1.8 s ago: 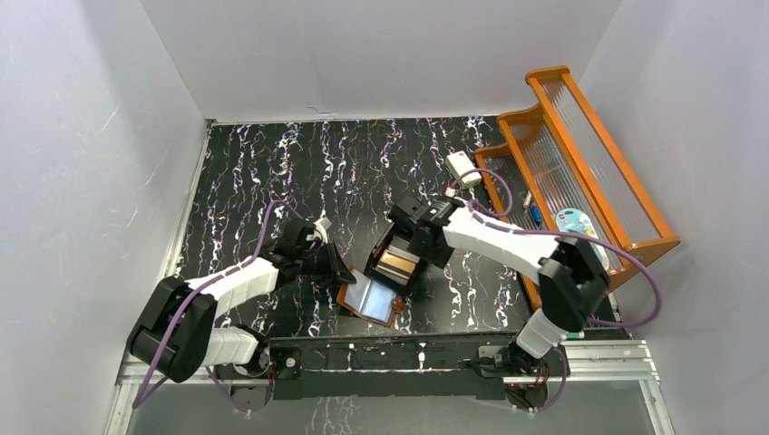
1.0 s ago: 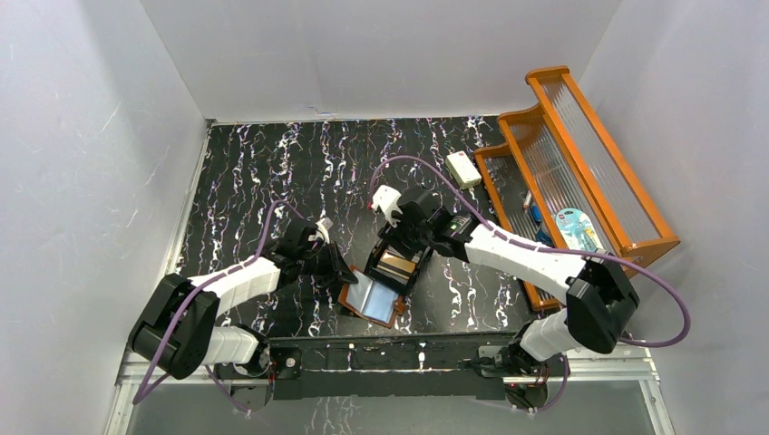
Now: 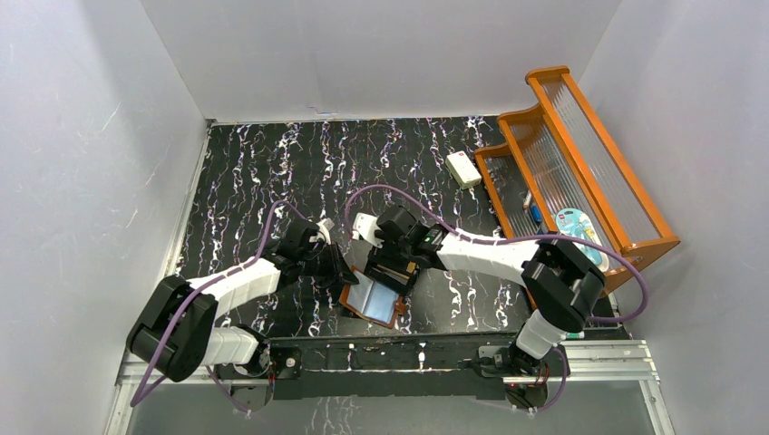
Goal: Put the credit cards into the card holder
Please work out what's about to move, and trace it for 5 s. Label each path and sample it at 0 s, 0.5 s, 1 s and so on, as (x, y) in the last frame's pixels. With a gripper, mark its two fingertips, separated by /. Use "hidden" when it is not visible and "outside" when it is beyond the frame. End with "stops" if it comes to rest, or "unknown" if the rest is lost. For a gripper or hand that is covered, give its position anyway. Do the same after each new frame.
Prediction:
black tray of cards: (396, 263) (397, 262) (398, 261) (399, 260) (401, 258) (402, 257) (403, 255) (404, 253) (406, 251) (408, 247) (411, 243)
robot's right gripper: (394, 255)/(402, 232) (404, 245)/(412, 225) (404, 242)/(415, 219) (409, 237)/(421, 214) (413, 230)/(425, 208) (411, 232)/(423, 211) (417, 225)/(423, 214) (423, 216)/(424, 215) (409, 227)/(418, 210) (419, 223)/(427, 208) (425, 210)/(427, 206)

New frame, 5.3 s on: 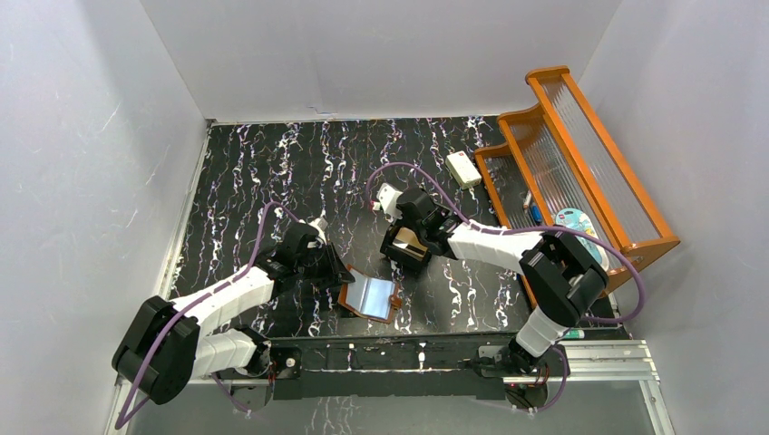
black tray of cards: (412, 240) (412, 240) (412, 240) (413, 240) (415, 239) (416, 237) (419, 235) (422, 233) stops
robot's right gripper: (426, 209)/(426, 209) (415, 220)/(420, 211) (423, 219)/(423, 219) (418, 206)/(418, 206) (405, 229)/(419, 211) (405, 244)/(418, 230) (409, 237)/(411, 234) (415, 231)/(420, 227) (416, 228)/(422, 223) (413, 237)/(423, 226) (418, 232)/(427, 222)

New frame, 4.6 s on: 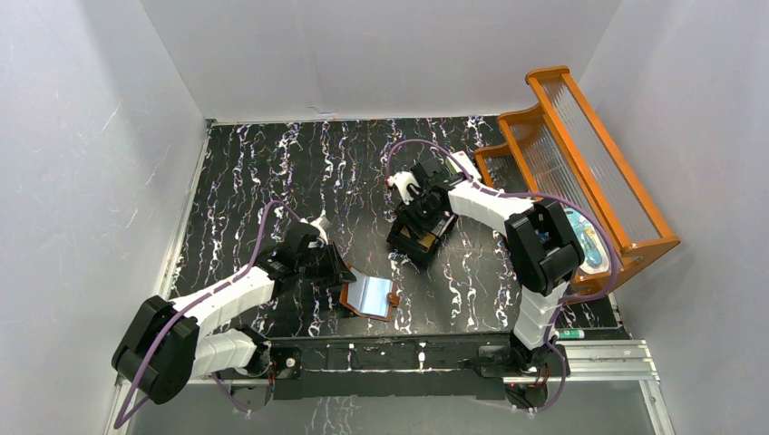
black tray of cards: (422, 233) (425, 228) (428, 225) (428, 225) (428, 225) (428, 225) (428, 225) (428, 225) (430, 219) (433, 213) (437, 206)
robot's right gripper: (413, 237)/(423, 226) (418, 232)/(427, 222) (420, 227)/(429, 219) (424, 222)/(426, 220) (421, 221)/(422, 220) (416, 225)/(419, 223) (419, 219)/(420, 219) (414, 224)/(429, 210) (419, 230)/(430, 218) (424, 219)/(431, 212) (428, 214)/(433, 209)

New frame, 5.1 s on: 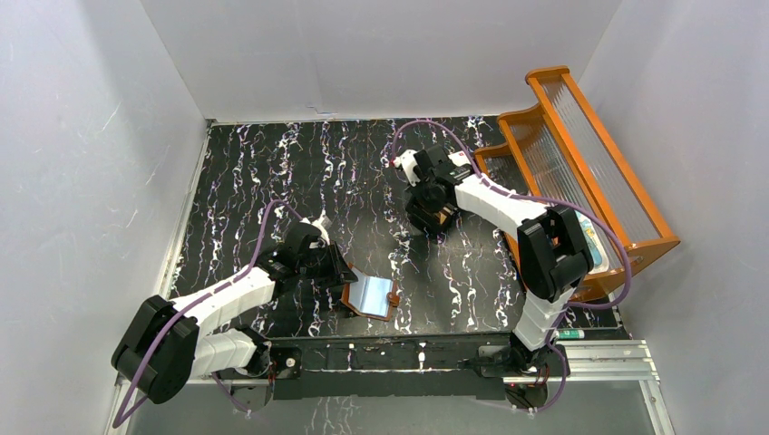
black tray of cards: (437, 205) (437, 205) (440, 201) (443, 197) (432, 208) (413, 227) (404, 237) stops
robot's left gripper: (354, 279)/(357, 278) (354, 279)/(357, 278) (354, 279)/(357, 278) (352, 282)/(356, 281) (346, 278)/(349, 277) (344, 254)/(354, 250) (361, 231)/(374, 226) (367, 234)/(383, 228) stops
robot's right gripper: (430, 207)/(430, 207) (432, 206)/(432, 206) (427, 215)/(443, 199) (429, 212)/(442, 200) (407, 227)/(417, 217) (379, 246)/(393, 234) (388, 228)/(405, 215) (392, 243)/(409, 229) (392, 241)/(408, 228) (397, 232)/(407, 225) (412, 224)/(412, 224)

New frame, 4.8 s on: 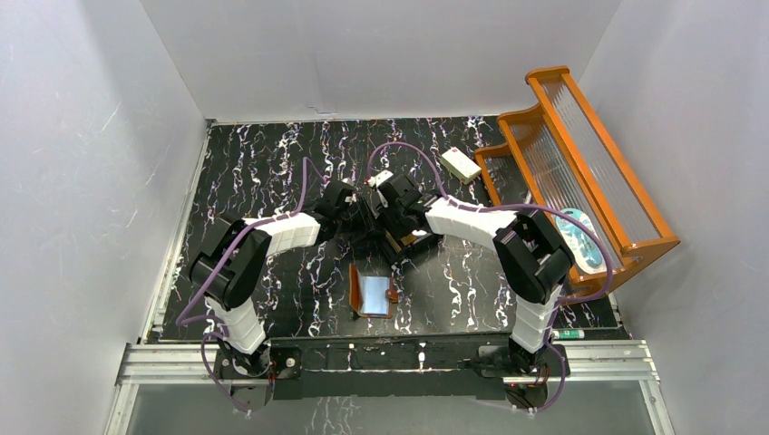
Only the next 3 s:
robot's right gripper: (399, 230)/(407, 224) (414, 224)/(414, 224) (408, 221)/(421, 212) (417, 227)/(430, 216) (423, 221)/(428, 215) stops

